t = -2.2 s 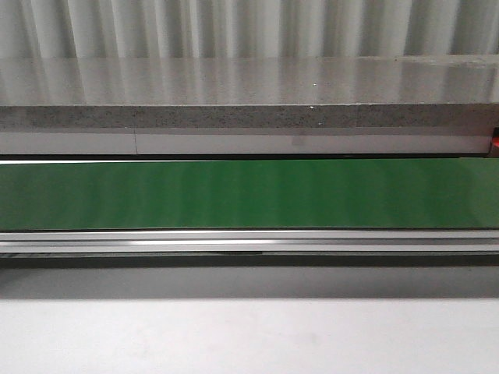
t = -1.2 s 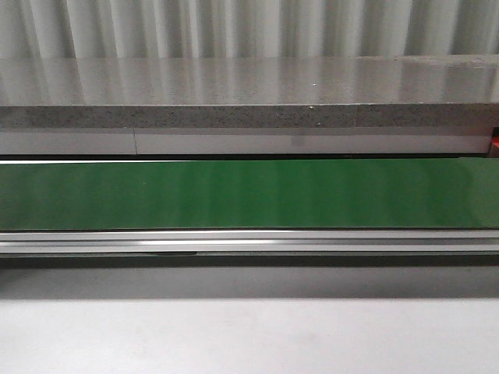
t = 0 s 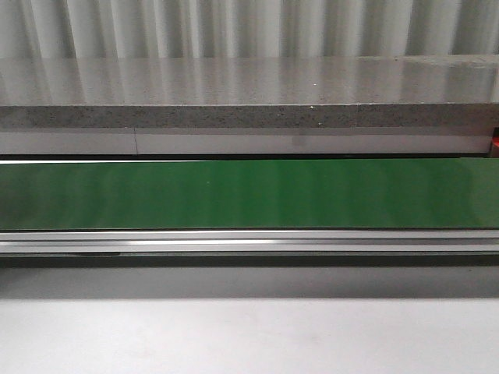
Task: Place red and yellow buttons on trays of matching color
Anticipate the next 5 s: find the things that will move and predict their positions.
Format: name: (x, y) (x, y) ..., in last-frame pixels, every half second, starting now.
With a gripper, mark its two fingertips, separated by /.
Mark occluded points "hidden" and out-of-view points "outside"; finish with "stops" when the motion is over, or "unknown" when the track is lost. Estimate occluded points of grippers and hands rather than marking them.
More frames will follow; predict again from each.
red mushroom push button: hidden hidden (5, 171) (22, 163) (50, 162) (80, 162) (111, 161) (142, 161) (172, 161) (199, 161) (228, 161)

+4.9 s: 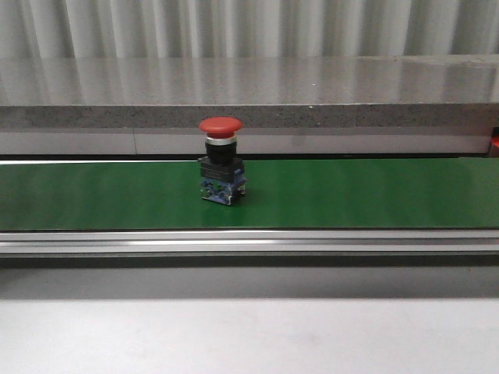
red mushroom push button: (222, 161) (253, 161) (285, 160) (314, 159) (344, 159) (373, 159) (404, 159) (436, 158) (468, 158) hidden hidden
yellow mushroom push button: hidden hidden hidden hidden hidden (34, 167) (64, 166) (95, 166) (126, 166) (156, 166) (186, 165)

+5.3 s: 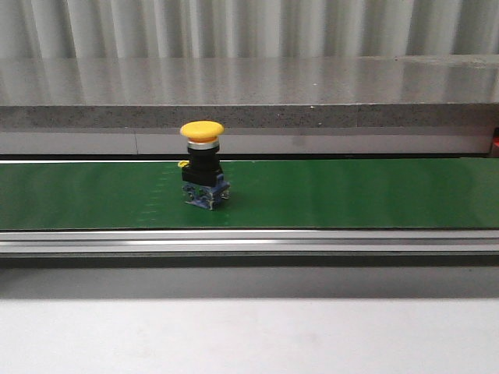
yellow mushroom push button: (204, 165) (235, 164) (266, 164) (296, 164) (328, 164) (359, 164) (392, 163) (425, 163) (454, 168) hidden hidden
black robot gripper: outside outside outside outside outside outside outside (421, 161)/(488, 146) (438, 182)/(456, 165) outside outside

